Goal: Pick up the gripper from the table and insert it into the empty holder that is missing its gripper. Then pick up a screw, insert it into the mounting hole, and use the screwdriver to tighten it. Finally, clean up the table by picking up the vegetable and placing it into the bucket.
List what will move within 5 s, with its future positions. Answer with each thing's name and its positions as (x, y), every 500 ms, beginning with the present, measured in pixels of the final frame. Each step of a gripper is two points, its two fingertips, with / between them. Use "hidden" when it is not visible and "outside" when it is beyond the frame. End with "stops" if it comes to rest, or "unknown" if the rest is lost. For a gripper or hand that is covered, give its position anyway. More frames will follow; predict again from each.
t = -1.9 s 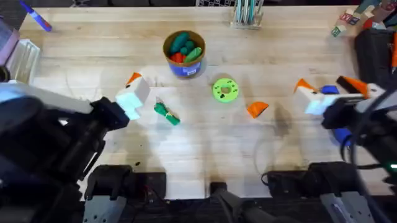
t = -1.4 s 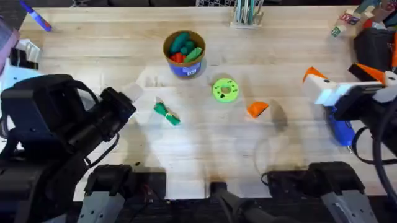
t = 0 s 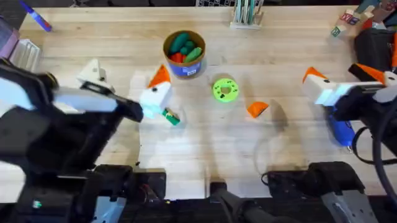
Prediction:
orange gripper fingertip with black pad: (257, 109) (257, 109) (257, 109) (257, 109) (257, 109) (258, 109) (249, 101) (208, 76) (182, 98) (173, 97) (163, 93)
left gripper: (96, 59)/(163, 64) (131, 76)/(186, 91) (135, 77)/(189, 94) (154, 83)/(201, 113) (163, 87)/(205, 124) (163, 88)/(206, 125) (163, 88)/(206, 125) (163, 88)/(206, 125) (163, 88)/(206, 125) (161, 87)/(205, 122) (152, 84)/(199, 112)
right gripper: (311, 67)/(352, 64) (311, 67)/(352, 64) (311, 67)/(352, 64) (310, 67)/(351, 64) (275, 94)/(307, 87) (254, 106)/(272, 105) (249, 99)/(253, 102) (212, 72)/(214, 77) (186, 96)/(189, 101) (177, 95)/(180, 100) (167, 90)/(170, 96)

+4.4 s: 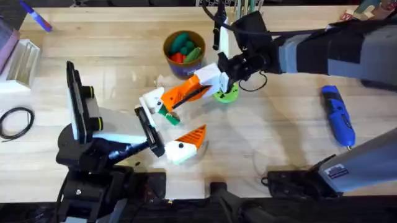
orange gripper fingertip with black pad: (175, 98) (165, 94) (157, 91) (154, 90) (160, 91) (164, 92) (163, 92) (163, 92) (169, 96) (175, 100) (172, 103)
left gripper: (163, 88)/(206, 125) (154, 84)/(200, 114) (147, 82)/(195, 106) (142, 80)/(192, 103) (149, 81)/(197, 110) (154, 84)/(200, 115) (153, 84)/(199, 112) (154, 84)/(200, 113) (158, 87)/(202, 120) (167, 90)/(207, 132) (163, 92)/(204, 125)
right gripper: (179, 95)/(182, 100) (169, 91)/(172, 96) (162, 88)/(165, 94) (158, 86)/(161, 92) (163, 87)/(166, 93) (167, 88)/(170, 93) (166, 87)/(169, 93) (166, 88)/(170, 94) (171, 92)/(174, 98) (177, 97)/(180, 103) (176, 101)/(178, 107)

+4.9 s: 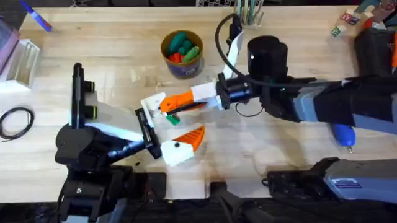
orange gripper fingertip with black pad: (173, 103) (170, 103) (172, 105) (176, 108) (179, 107) (186, 92) (203, 62) (232, 45) (257, 60) (263, 73) (268, 87)
left gripper: (164, 92)/(204, 126) (160, 90)/(201, 120) (163, 91)/(203, 126) (169, 93)/(206, 137) (172, 96)/(208, 142) (172, 95)/(208, 141) stops
right gripper: (177, 101)/(179, 107) (174, 100)/(176, 106) (177, 102)/(179, 108) (180, 106)/(183, 112) (183, 104)/(186, 110) (190, 90)/(192, 96) (205, 63)/(207, 68) (233, 45)/(235, 50) (258, 58)/(261, 63) (262, 72)/(266, 76) (266, 86)/(271, 88)

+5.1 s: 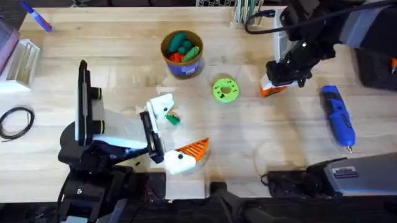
orange gripper fingertip with black pad: (269, 90) (265, 87) (265, 86) (267, 85) (267, 85) (267, 85) (267, 85) (269, 84) (264, 80) (225, 100) (189, 107)
right gripper: (267, 89)/(272, 91) (262, 85)/(270, 88) (256, 84)/(277, 85) (259, 80)/(279, 79) (260, 79)/(280, 78) (261, 81)/(277, 81) (265, 83)/(271, 86) (268, 82)/(273, 85) (265, 78)/(270, 82) (228, 98)/(231, 104) (195, 104)/(197, 110)

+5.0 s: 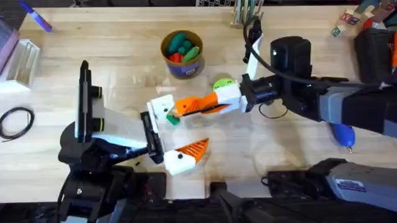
orange gripper fingertip with black pad: (189, 107) (186, 108) (180, 107) (175, 106) (173, 105) (172, 103) (171, 104) (171, 106) (169, 105) (161, 96) (165, 98)
left gripper: (171, 95)/(208, 138) (171, 94)/(208, 137) (168, 93)/(207, 133) (165, 91)/(206, 128) (163, 90)/(204, 126) (162, 89)/(204, 124) (164, 90)/(204, 128) (169, 94)/(207, 138) (167, 92)/(205, 133) (157, 85)/(201, 118) (169, 91)/(203, 123)
right gripper: (195, 104)/(197, 110) (193, 106)/(195, 112) (187, 104)/(189, 110) (181, 102)/(185, 108) (180, 101)/(183, 107) (178, 99)/(181, 105) (177, 99)/(180, 105) (176, 100)/(179, 106) (172, 98)/(176, 104) (163, 92)/(166, 98) (170, 85)/(176, 92)

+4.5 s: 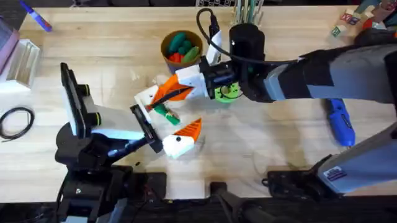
orange gripper fingertip with black pad: (161, 96) (165, 98) (169, 101) (172, 103) (172, 103) (172, 103) (172, 103) (172, 103) (174, 104) stops
left gripper: (157, 85)/(201, 118) (169, 91)/(203, 123) (181, 97)/(206, 128) (191, 101)/(208, 132) (191, 101)/(208, 132) (191, 101)/(208, 132) (191, 101)/(208, 132) (191, 101)/(208, 132) (192, 103)/(208, 135) (193, 105)/(209, 137) (194, 106)/(209, 139)
right gripper: (163, 92)/(166, 98) (170, 85)/(176, 92) (177, 77)/(187, 86) (186, 73)/(199, 83) (202, 84)/(213, 91) (218, 95)/(226, 98) (220, 95)/(224, 97) (222, 83)/(225, 85) (200, 92)/(203, 94) (179, 101)/(182, 103) (166, 107)/(169, 108)

